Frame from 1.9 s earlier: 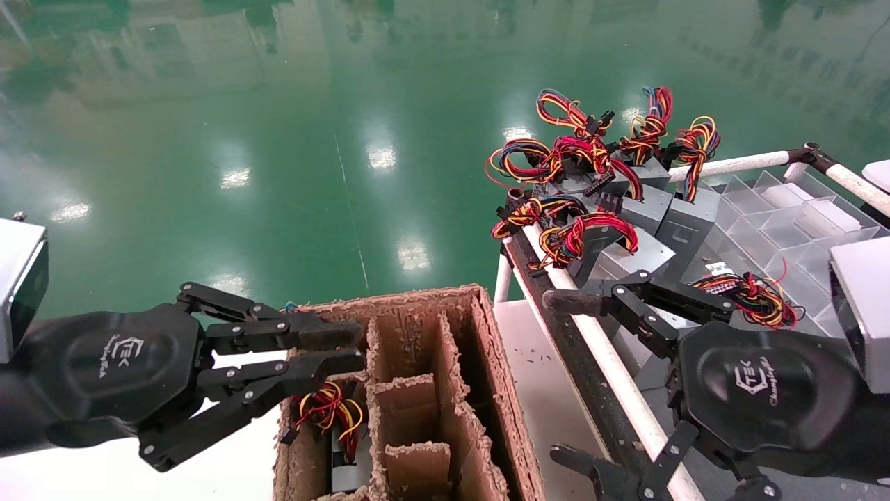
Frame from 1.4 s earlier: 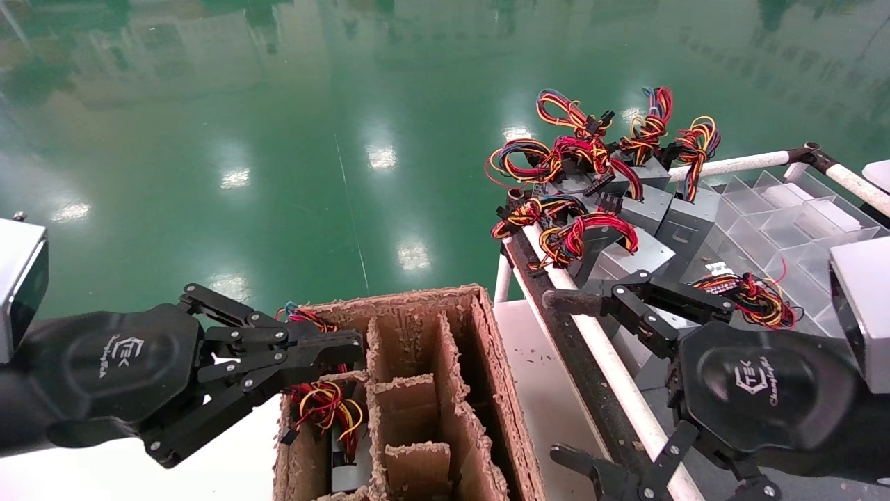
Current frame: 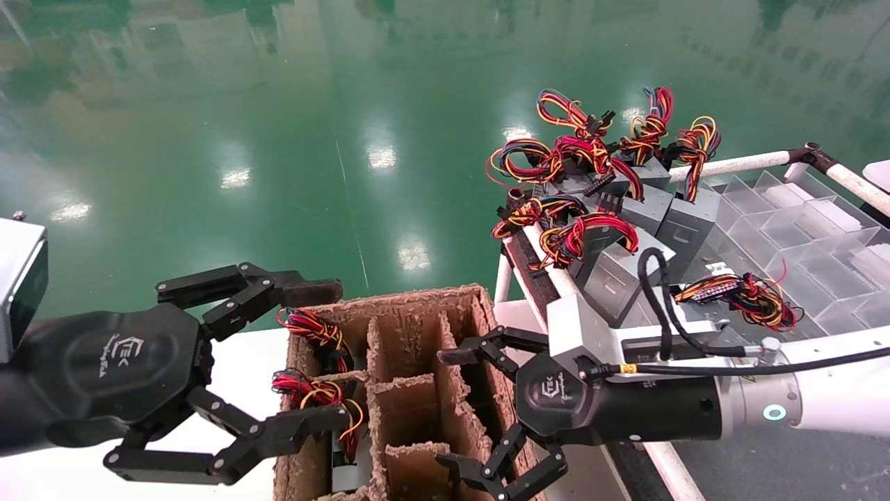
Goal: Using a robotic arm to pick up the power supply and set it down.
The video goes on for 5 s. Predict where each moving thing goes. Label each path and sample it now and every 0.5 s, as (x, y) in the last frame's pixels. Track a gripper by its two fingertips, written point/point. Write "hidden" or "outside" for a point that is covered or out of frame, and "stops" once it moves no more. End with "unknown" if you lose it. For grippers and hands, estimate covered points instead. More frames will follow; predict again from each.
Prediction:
gray power supply with colored cables: (343, 449) (343, 449) (343, 449) (343, 449) (343, 449) (343, 448) (342, 446) (342, 445) (342, 444) (341, 438) (343, 419)
robot's left gripper: (279, 385)/(283, 295) (265, 404)/(273, 283) stops
robot's right gripper: (414, 466)/(425, 381) (344, 464)/(360, 383) (305, 428)/(327, 356) (285, 399)/(313, 333) (265, 401)/(294, 334) (264, 393)/(293, 331) (261, 383)/(285, 335) (261, 372)/(272, 351) (263, 370)/(265, 365) (257, 366)/(259, 362) (245, 336)/(247, 332)

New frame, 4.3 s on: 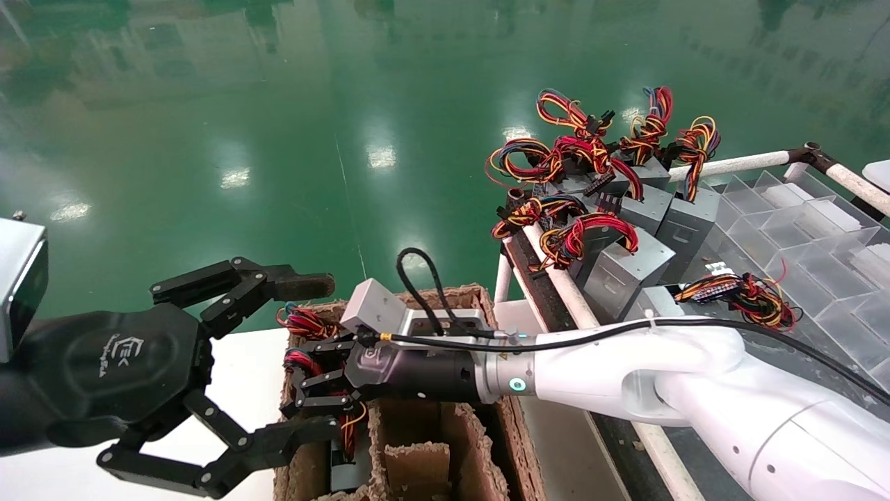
gray power supply with colored cables: (342, 444) (339, 430) (347, 403) (390, 321) (508, 271) (670, 253) (833, 235) (859, 256) (759, 248) (729, 245) (697, 242)
robot's right gripper: (262, 369)/(263, 366) (246, 355)/(248, 351) (267, 284)/(269, 280) (334, 158)/(336, 154) outside outside outside outside (846, 110)/(850, 109) (764, 116)/(767, 115) (731, 109)/(734, 108)

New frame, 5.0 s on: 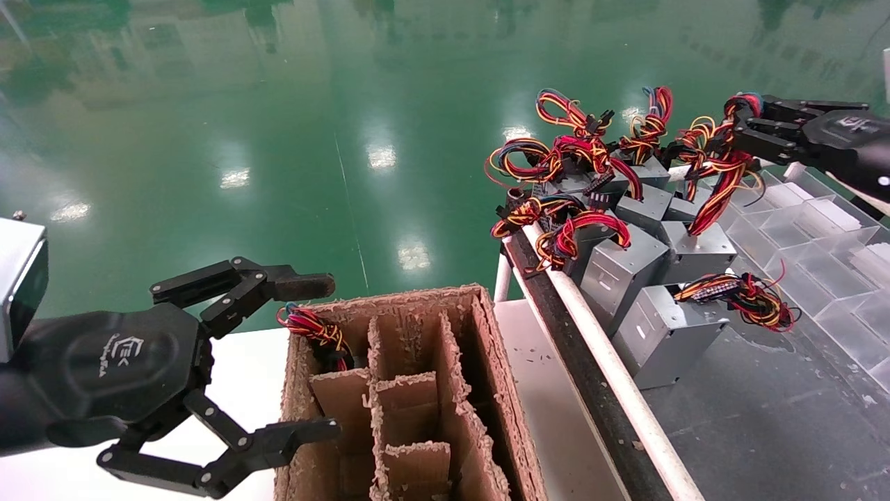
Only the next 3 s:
robot's right gripper: (731, 109)/(734, 108) (726, 111)/(730, 109) (731, 139)/(747, 131) (731, 151)/(767, 131) (687, 142)/(727, 106) (619, 193)/(648, 148) (577, 253)/(599, 191)

